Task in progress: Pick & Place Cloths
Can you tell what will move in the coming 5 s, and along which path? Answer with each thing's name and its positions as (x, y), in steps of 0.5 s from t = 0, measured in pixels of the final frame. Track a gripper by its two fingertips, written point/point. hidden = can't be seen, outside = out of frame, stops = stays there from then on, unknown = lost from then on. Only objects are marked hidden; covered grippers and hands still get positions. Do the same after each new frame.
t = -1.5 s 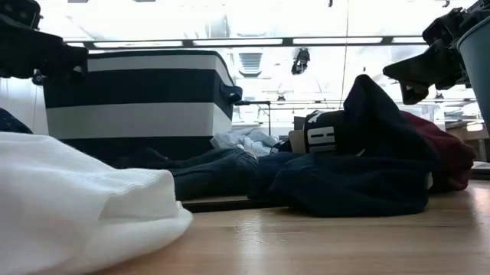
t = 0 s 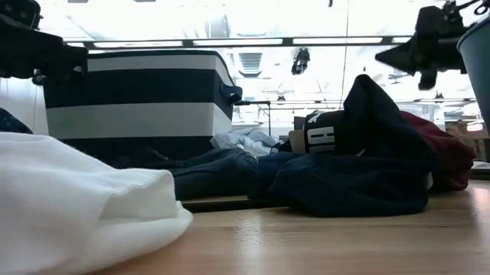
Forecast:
maroon cloth: (426, 151) (426, 151) (426, 151) (427, 152) (428, 154) (430, 156) (423, 125) (412, 72) (400, 19) (461, 4) hidden
black sock with white lettering: (334, 134) (334, 134) (334, 134) (334, 134) (335, 134) (335, 134) (337, 135) (341, 135) stops
robot's right gripper: (375, 56)/(375, 56) (372, 31)/(372, 31) (359, 51)/(359, 51) (338, 66)/(338, 67) (351, 81)/(354, 91) (357, 121)/(362, 127) (375, 168)/(376, 166) (372, 103)/(372, 103) outside outside outside

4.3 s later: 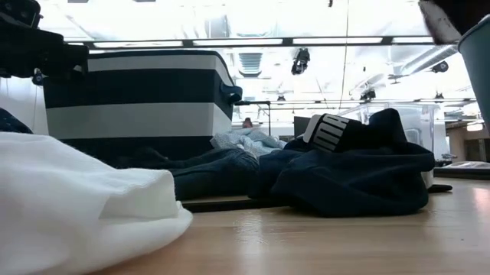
navy cloth: (348, 176) (348, 176) (348, 176) (348, 176) (348, 176) (348, 176) (348, 176) (348, 177) (345, 178) (340, 173) (337, 146)
black sock with white lettering: (345, 135) (345, 135) (345, 135) (345, 135) (345, 135) (345, 135) (344, 136) (343, 144) (343, 155) (335, 139) (330, 90)
robot's right gripper: outside outside outside outside outside (413, 13)/(406, 35) (340, 89)/(340, 92) (339, 152)/(340, 145) (343, 193)/(343, 178) (333, 171)/(333, 171) (322, 111)/(322, 111)

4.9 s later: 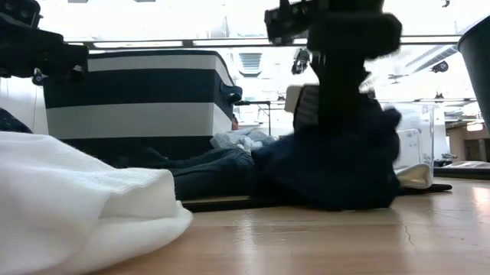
navy cloth: (334, 160) (348, 90) (406, 9) hidden hidden hidden hidden hidden hidden hidden hidden
black sock with white lettering: (325, 109) (348, 15) hidden hidden hidden hidden hidden hidden hidden hidden hidden
robot's left gripper: (81, 55)/(55, 43) (81, 55)/(55, 43) (81, 55)/(55, 42) (81, 55)/(55, 42) (81, 54)/(55, 42) (81, 54)/(55, 42) (81, 54)/(55, 42) (81, 54)/(55, 42) (81, 54)/(55, 42) (83, 25)/(58, 5) outside
robot's right gripper: (322, 128)/(322, 128) (351, 25)/(351, 25) outside outside outside outside outside outside outside outside outside

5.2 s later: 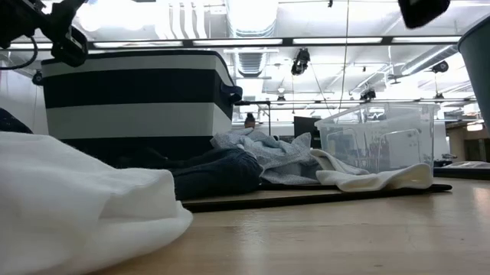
dark blue garment with tags: (188, 174) (188, 174) (188, 174) (188, 174) (188, 174) (188, 173) (198, 148) (215, 107) (227, 73) (220, 66) (214, 60)
robot's left gripper: outside (112, 4)/outside (146, 36)/(137, 20) (161, 108)/(158, 104) (158, 166)/(154, 174) (161, 185)/(159, 188) (182, 134)/(181, 134) (216, 50)/(216, 49) outside outside outside
robot's right gripper: outside outside outside outside outside outside outside (347, 3)/(343, 15) (296, 11)/(300, 38) (240, 15)/(255, 34) outside/(232, 4)

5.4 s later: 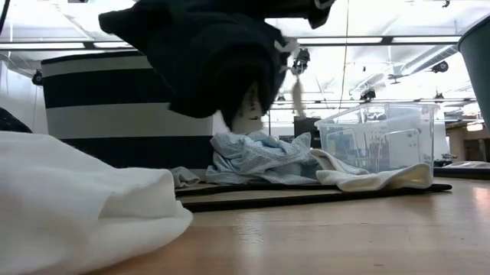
robot's left gripper: outside outside outside outside outside outside outside outside (130, 1)/(129, 0) (107, 24)/(106, 23) (94, 31)/(93, 30)
robot's right gripper: (237, 14)/(238, 15) outside outside outside outside outside outside (355, 18)/(354, 22) (294, 33)/(294, 33) (304, 20)/(304, 20) (314, 22)/(314, 22)

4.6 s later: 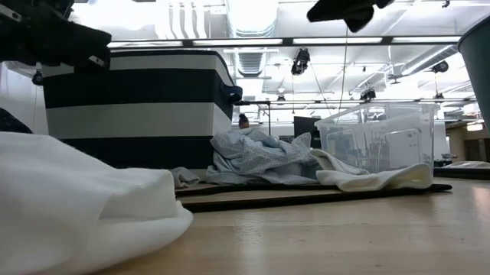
white sock: (371, 175) (371, 175) (371, 175) (371, 175) (371, 175) (371, 175) (371, 175) (371, 175) (364, 167) (352, 152) (340, 138)
robot's left gripper: (104, 24)/(103, 23) (93, 32)/(92, 31) (80, 33)/(79, 33) (89, 49)/(88, 49) stops
robot's right gripper: (307, 19)/(307, 19) (315, 21)/(315, 21) (344, 28)/(344, 28) (339, 38)/(339, 38) (324, 59)/(324, 60) (341, 103)/(344, 107) (351, 157)/(360, 153) (359, 183)/(366, 176) (356, 188)/(358, 185) (347, 169)/(347, 169) (333, 111)/(333, 111)

